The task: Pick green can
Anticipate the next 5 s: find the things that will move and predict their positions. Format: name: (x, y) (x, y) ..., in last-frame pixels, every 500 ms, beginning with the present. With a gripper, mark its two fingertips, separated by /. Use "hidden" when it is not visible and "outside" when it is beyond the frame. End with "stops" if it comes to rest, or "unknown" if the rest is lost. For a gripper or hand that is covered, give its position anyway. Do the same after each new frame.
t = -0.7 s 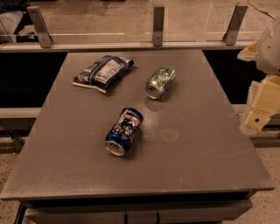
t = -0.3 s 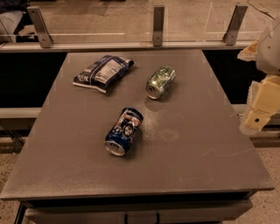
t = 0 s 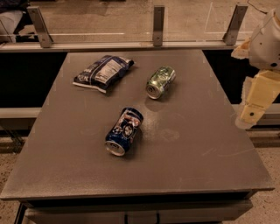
green can: (161, 82) (161, 82) (161, 82) (161, 82) (161, 82) (161, 82) (161, 82) (161, 83) (164, 84) (172, 75) (180, 58)
robot gripper: (232, 55)/(241, 126) (210, 36)/(227, 103) (191, 28)/(218, 91) (176, 28)/(212, 87) (164, 35)/(207, 87) (150, 49)/(199, 88) (145, 63)/(191, 94) (145, 76)/(182, 99) (149, 86)/(170, 100) (155, 75)/(176, 92) (161, 56)/(182, 77)

